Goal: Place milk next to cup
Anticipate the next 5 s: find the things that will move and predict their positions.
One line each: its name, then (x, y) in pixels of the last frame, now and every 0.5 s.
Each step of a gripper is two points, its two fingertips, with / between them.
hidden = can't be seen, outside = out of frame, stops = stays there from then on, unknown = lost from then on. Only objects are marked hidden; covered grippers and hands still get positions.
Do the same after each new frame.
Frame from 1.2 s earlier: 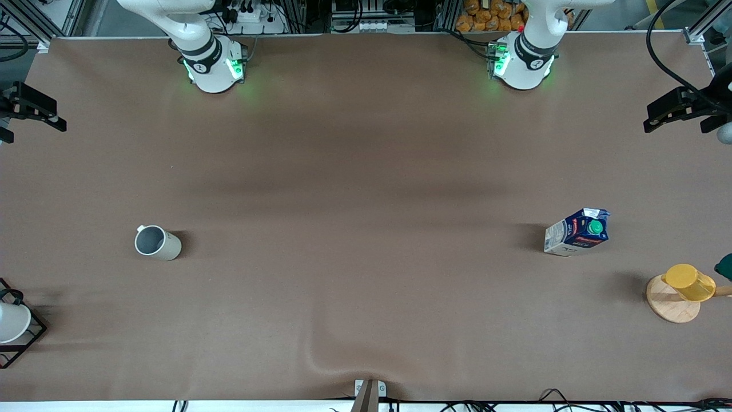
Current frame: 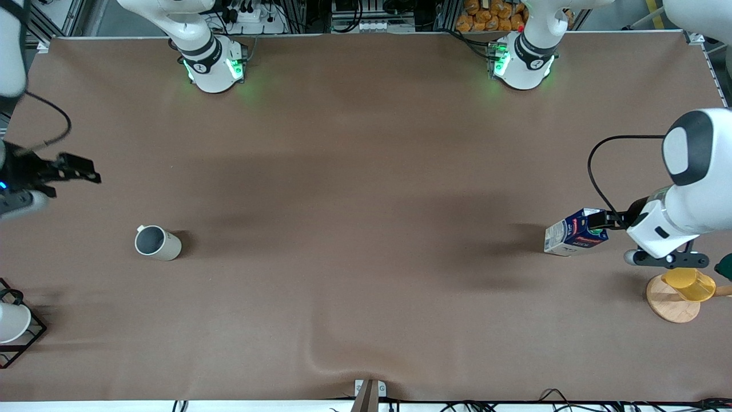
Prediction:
grey cup: (158, 243) (158, 243) (158, 243) (158, 243) (163, 243) (180, 244) (233, 238) (305, 222) (341, 224) (375, 225) (376, 225)
blue and white milk carton: (576, 232) (576, 232) (576, 232) (576, 232) (578, 234) (581, 236) (583, 231) (571, 220) (548, 213) (524, 205) (496, 197)
robot's left gripper: (592, 227)/(632, 228) (582, 224)/(619, 226) (574, 219)/(610, 222) (574, 219)/(607, 221) (579, 221)/(603, 223) (588, 227)/(604, 228) (592, 219)/(609, 221) (584, 200)/(601, 204) (554, 191)/(572, 194) (534, 186)/(551, 188) (500, 179)/(518, 180)
robot's right gripper: (56, 192)/(98, 179) (68, 229)/(105, 217) (100, 245)/(131, 230) (126, 252)/(146, 243) (139, 250)/(140, 249) (156, 249)/(157, 249) (208, 241)/(210, 241) (298, 217)/(300, 217) (351, 215)/(352, 215) (362, 221)/(363, 221) (359, 219)/(367, 222)

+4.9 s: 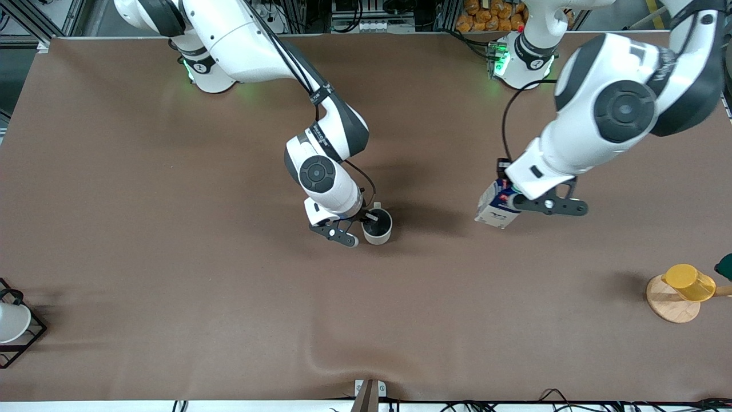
blue and white milk carton: (501, 198) (476, 192) (447, 189) (416, 190) (399, 195) (393, 199) stops
robot's left gripper: (508, 180)/(525, 182) (485, 177)/(502, 177) (448, 178)/(464, 179) (413, 171)/(428, 174) (395, 175)/(409, 178) (392, 184)/(406, 188) (384, 183)/(410, 190) (381, 179)/(416, 189) (406, 185)/(444, 193) (484, 202)/(527, 204) (602, 193)/(646, 188)
robot's right gripper: (362, 219)/(365, 221) (348, 215)/(373, 224) (317, 214)/(348, 227) (238, 212)/(273, 222) (160, 205)/(199, 210) (100, 210)/(138, 208) (59, 200)/(99, 195) (46, 188)/(90, 182) (21, 187)/(71, 181) (25, 175)/(74, 171) (29, 176)/(79, 171)

